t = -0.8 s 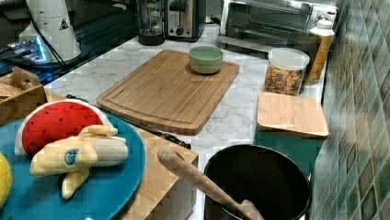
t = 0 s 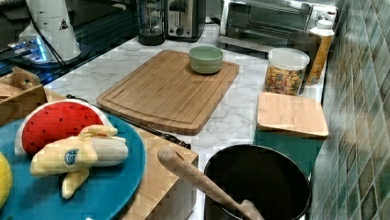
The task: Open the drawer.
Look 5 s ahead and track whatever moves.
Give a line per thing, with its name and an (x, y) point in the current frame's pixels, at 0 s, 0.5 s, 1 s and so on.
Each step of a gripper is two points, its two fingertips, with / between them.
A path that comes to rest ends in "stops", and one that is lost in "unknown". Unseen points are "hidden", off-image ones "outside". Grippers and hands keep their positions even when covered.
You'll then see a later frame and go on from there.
wooden drawer with black handle: (80, 165) (80, 165) (80, 165) (80, 165) (80, 165) (80, 165) (80, 165) (80, 165) (80, 165) (80, 165) (103, 147)
black robot gripper: outside outside (144, 27)/(183, 26) (140, 47)/(177, 43) (135, 67)/(170, 61) (131, 88)/(164, 79) (122, 109)/(157, 99) (114, 126)/(151, 117) (114, 130)/(151, 122) (114, 133)/(152, 126) (135, 116)/(169, 110)

